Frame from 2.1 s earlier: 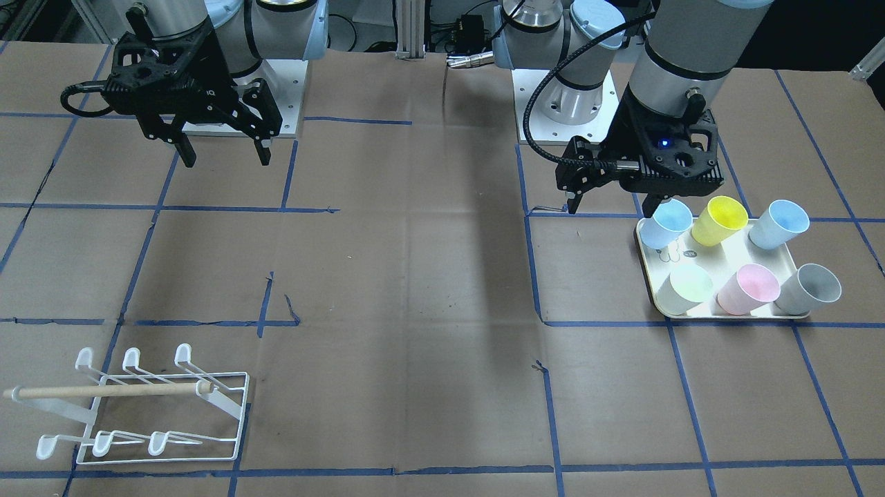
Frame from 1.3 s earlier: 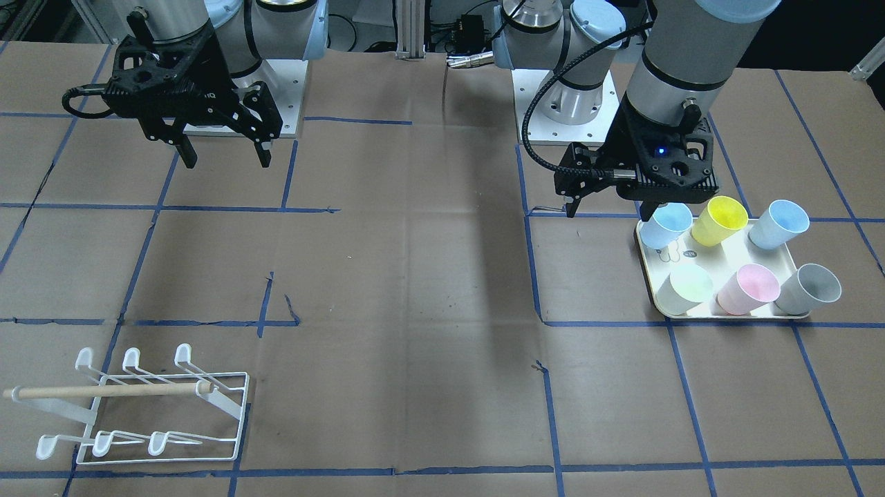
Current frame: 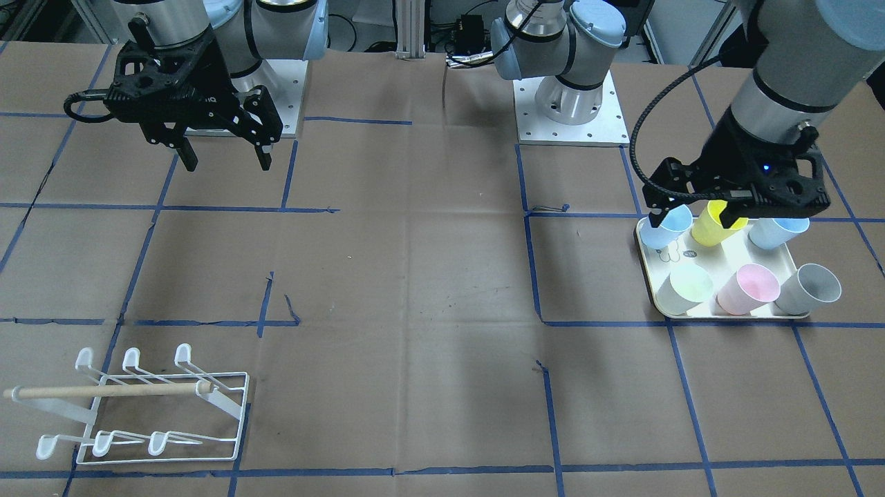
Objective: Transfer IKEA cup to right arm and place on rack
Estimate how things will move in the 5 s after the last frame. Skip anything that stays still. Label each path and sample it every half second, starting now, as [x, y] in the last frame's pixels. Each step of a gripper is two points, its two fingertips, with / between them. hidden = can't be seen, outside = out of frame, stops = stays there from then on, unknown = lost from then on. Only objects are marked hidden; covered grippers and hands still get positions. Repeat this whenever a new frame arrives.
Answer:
pale whitish-green cup: [684, 290] [684, 290] [684, 290] [684, 290] [684, 290] [684, 290] [697, 290] [717, 291] [726, 294] [736, 297] [664, 306]
robot's left gripper: [720, 223]/[655, 223] [755, 240]/[696, 240] [728, 274]/[676, 274] [704, 291]/[656, 290] [698, 284]/[653, 284] [695, 285]/[663, 285] [680, 288]/[677, 288] [704, 283]/[702, 283] [740, 244]/[739, 244] [721, 276]/[719, 276] [638, 295]/[637, 294]
robot's right gripper: [265, 167]/[198, 168] [265, 167]/[198, 168] [267, 168]/[201, 170] [267, 168]/[201, 170] [269, 169]/[202, 170] [269, 169]/[202, 170] [269, 169]/[202, 170] [280, 175]/[218, 174] [310, 205]/[268, 203] [328, 202]/[313, 205] [340, 201]/[331, 205]

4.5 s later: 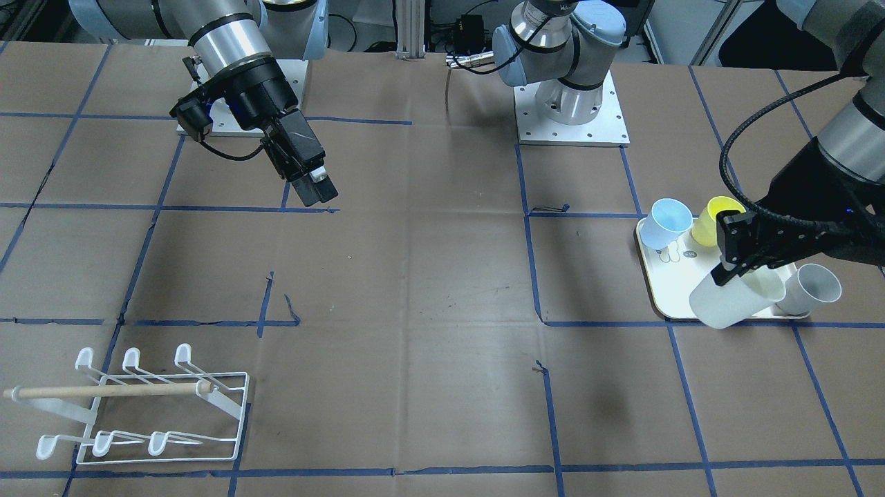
pale whitish-green cup: [736, 297] [663, 306] [591, 315] [519, 324] [475, 302] [442, 283] stops
robot's left gripper: [721, 276]/[719, 276] [638, 295]/[637, 294] [585, 309]/[583, 307] [517, 299]/[516, 297] [454, 259]/[453, 257] [441, 254]/[440, 252] stops
robot's right gripper: [329, 202]/[313, 205] [340, 201]/[331, 205] [345, 234]/[339, 233] [352, 260]/[345, 254] [347, 265]/[348, 261] [357, 267]/[360, 264] [381, 264]/[384, 258] [396, 270]/[398, 264] [419, 285]/[418, 278] [427, 299]/[425, 290] [433, 303]/[429, 293]

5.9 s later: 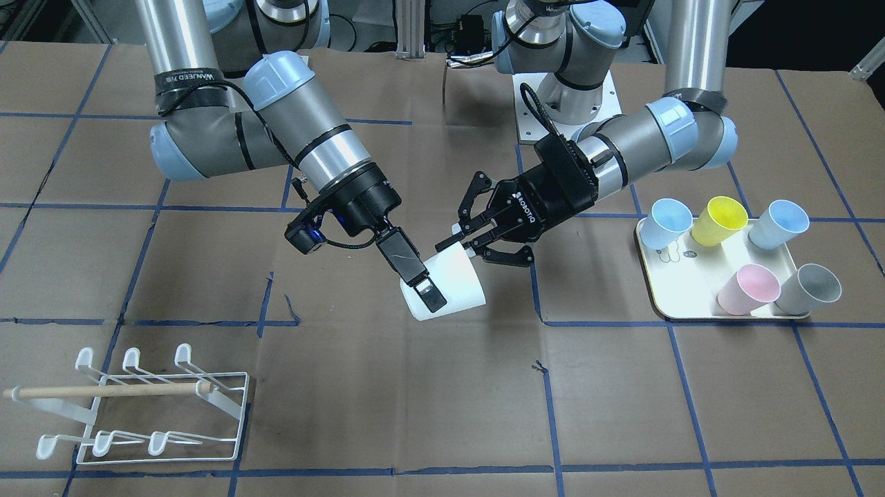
pale whitish-green cup: [444, 286] [434, 293] [423, 301] [328, 343] [235, 380] [168, 410] [160, 427] [152, 444] [154, 451] [173, 445] [172, 446]
robot's left gripper: [440, 258]/[438, 253] [456, 272]/[434, 234] [500, 283]/[459, 223] [548, 301]/[499, 242] [606, 361]/[540, 318] [643, 324]/[570, 310] [645, 213]/[579, 209] [644, 175]/[581, 174] [680, 166]/[623, 166] [714, 176]/[664, 174] [704, 193]/[657, 192]
robot's right gripper: [439, 306]/[436, 298] [439, 306]/[436, 298] [430, 318]/[426, 310] [330, 364]/[313, 367] [255, 386]/[211, 400] [183, 424]/[121, 441] [165, 460]/[104, 479] [172, 461]/[114, 479] [179, 456]/[106, 478] [180, 452]/[98, 478] [195, 442]/[117, 465]

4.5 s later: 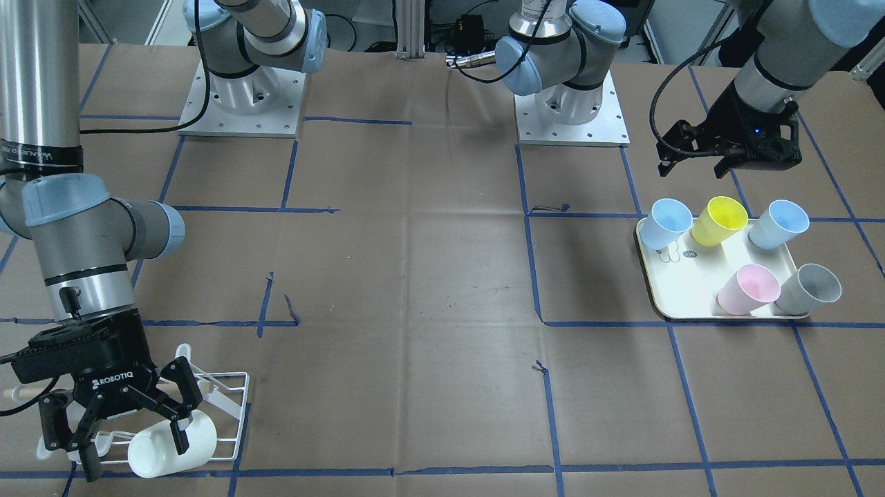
light blue cup: [665, 225] [665, 225] [665, 225] [665, 225] [691, 222] [720, 219] [748, 216] [749, 258] [731, 308] [695, 352] [626, 357]
robot's left gripper: [714, 176]/[664, 175] [704, 193]/[657, 192] [681, 217]/[638, 216] [672, 220]/[631, 219] [658, 222]/[641, 221] [666, 221]/[665, 221] [721, 205]/[719, 205] [744, 225]/[742, 225] [729, 291]/[728, 290] [682, 328]/[680, 326] [607, 327]/[605, 325]
robot's right gripper: [180, 452]/[98, 478] [196, 442]/[117, 465] [231, 406]/[172, 423] [248, 365]/[221, 372] [304, 325]/[305, 328] [306, 300]/[325, 304] stops

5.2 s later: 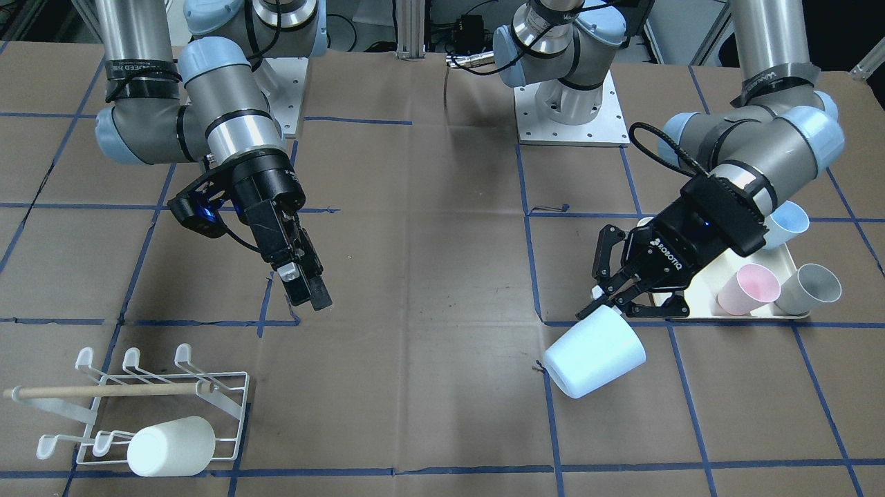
light blue cup: [593, 353] [542, 330] [491, 306] [470, 296] stops
robot's left gripper: [581, 321]/[580, 319] [507, 288]/[506, 286] [475, 272]/[474, 270] [465, 268]/[464, 266] stops
robot's right gripper: [303, 302]/[324, 307] [305, 303]/[324, 307] [307, 307]/[326, 310] [356, 300]/[365, 302] [391, 291]/[395, 295] [420, 292]/[420, 297] [433, 295]/[432, 300] [449, 305]/[445, 309] [455, 305]/[451, 309] [461, 308]/[457, 311] [462, 307]/[459, 310]

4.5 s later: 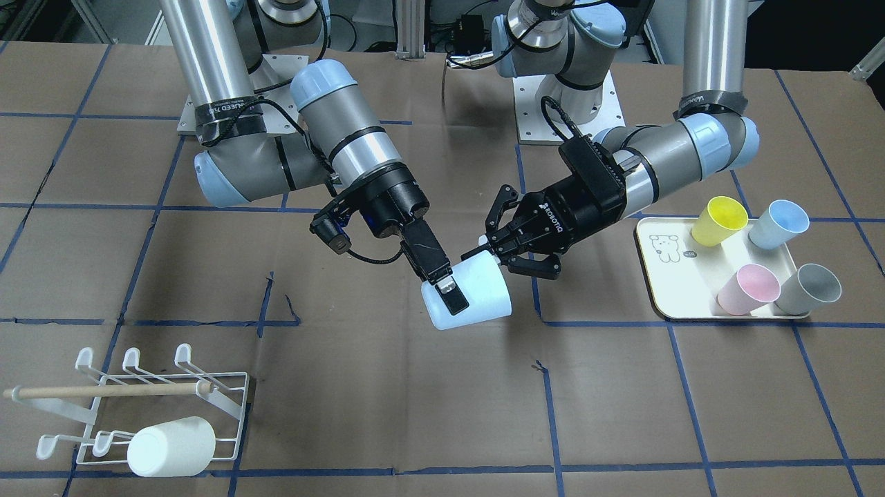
light blue cup: [466, 293] [467, 292] [467, 291] [466, 291] [443, 305] [384, 323] [323, 339] [263, 355] [195, 383] [124, 417] [54, 450]
robot's left gripper: [464, 266]/[463, 264] [467, 272]/[462, 263] [488, 289]/[460, 241] [557, 305]/[513, 246] [650, 342]/[589, 289] [721, 401]/[644, 360] [749, 366]/[670, 341] [724, 269]/[655, 259] [683, 214]/[615, 211] [657, 199]/[589, 195] [643, 197]/[577, 190]
robot's right gripper: [461, 308]/[457, 311] [462, 307]/[459, 310] [462, 307]/[459, 310] [460, 309]/[457, 311] [432, 326]/[432, 326] [377, 344]/[376, 348] [313, 344]/[291, 362] [261, 362]/[219, 383] [153, 398]/[98, 414] [73, 449]/[9, 466] [29, 479]/outside

